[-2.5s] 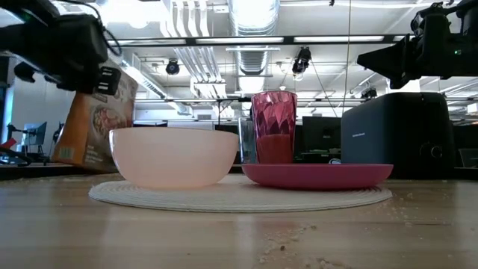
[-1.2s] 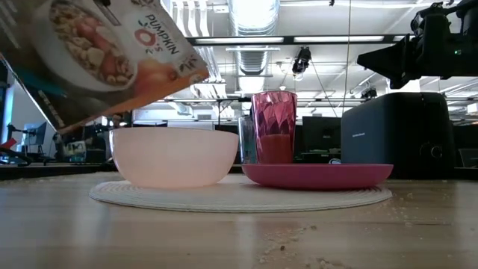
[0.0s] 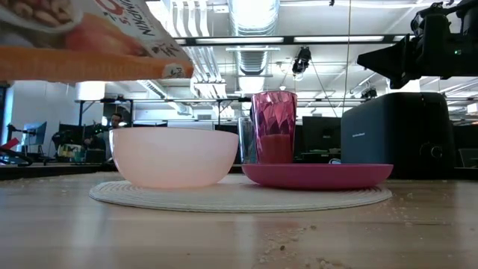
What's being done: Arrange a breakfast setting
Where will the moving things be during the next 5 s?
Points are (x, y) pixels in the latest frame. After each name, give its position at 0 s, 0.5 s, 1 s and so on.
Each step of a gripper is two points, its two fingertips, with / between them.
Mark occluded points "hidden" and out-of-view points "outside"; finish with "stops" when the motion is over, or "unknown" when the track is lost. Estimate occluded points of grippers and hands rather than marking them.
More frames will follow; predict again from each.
orange and white cereal bag: (66, 16) (60, 16) (72, 18) (94, 19) (115, 19) (123, 20) (125, 22) (119, 26) (118, 34) (121, 35) (124, 37)

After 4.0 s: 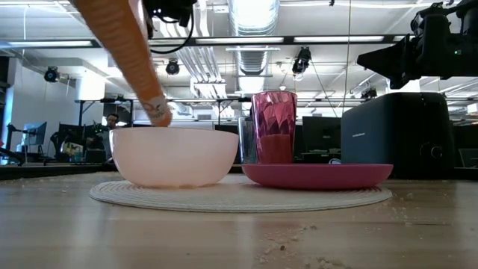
orange and white cereal bag: (118, 34) (121, 35) (124, 37) (128, 38) (129, 39) (126, 39) (121, 39) (118, 39) stops

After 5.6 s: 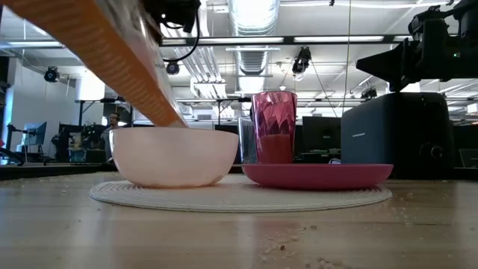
orange and white cereal bag: (97, 39) (71, 41) (67, 56) (78, 62) (52, 29) (87, 8) (156, 6) (164, 16) (154, 24) (150, 31) (132, 34)
robot's left gripper: outside outside outside (80, 5)/(80, 5) outside outside outside outside outside outside outside

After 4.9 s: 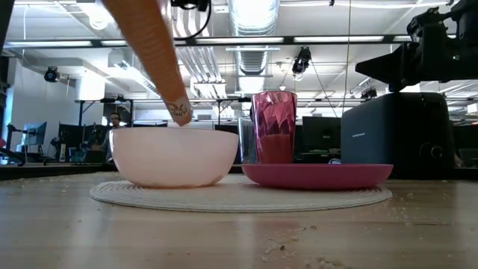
orange and white cereal bag: (145, 34) (78, 34) (81, 56) (83, 79) (85, 94) (88, 103) (99, 107) (102, 111) (97, 114) stops
robot's left gripper: outside outside outside (65, 24)/(65, 24) (93, 54)/(93, 54) (99, 78)/(99, 78) (103, 90)/(103, 90) (106, 87)/(106, 87) (95, 101)/(95, 101) (95, 104)/(95, 104) (97, 105)/(97, 105)

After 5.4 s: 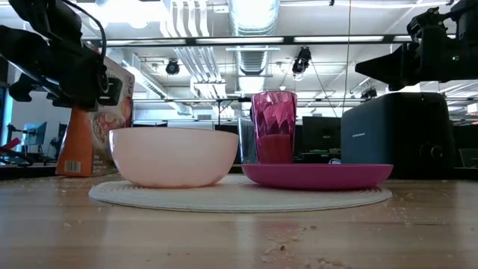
robot's left gripper: (92, 108)/(95, 108) (83, 110)/(97, 110) (81, 109)/(96, 109) (77, 97)/(92, 98) (74, 86)/(90, 88) (88, 76)/(102, 75) (130, 76)/(141, 77) (132, 52)/(140, 50) (126, 41)/(133, 37) (144, 35)/(136, 23) (145, 45)/(130, 37)
robot's right gripper: (356, 71)/(355, 72) (356, 71)/(355, 72) (356, 71)/(355, 72) (356, 71)/(355, 72) (356, 71)/(355, 72) (356, 71)/(355, 72) (356, 71)/(355, 72) (356, 71)/(355, 72) (356, 71)/(355, 72) (356, 64)/(355, 66) (356, 47)/(355, 50)

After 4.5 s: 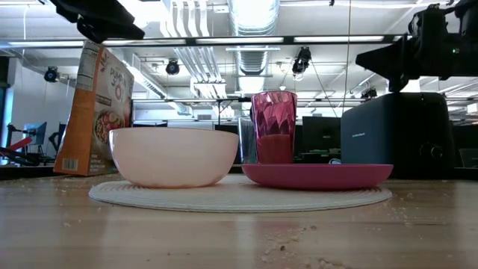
robot's left gripper: (144, 35)/(136, 23) (145, 45)/(130, 37) (145, 61)/(134, 55) (144, 58)/(135, 52) (144, 54)/(137, 45) (144, 55)/(140, 48) (135, 61)/(130, 55) (131, 65)/(125, 60) (130, 65)/(124, 60) (130, 64)/(122, 60) (127, 59)/(119, 54)
robot's right gripper: (356, 64)/(355, 66) (356, 47)/(355, 50) (352, 41)/(352, 44) (357, 40)/(358, 43) (352, 29)/(353, 31) (373, 40)/(381, 51) (387, 51)/(398, 61) (450, 7)/(470, 19) outside outside outside

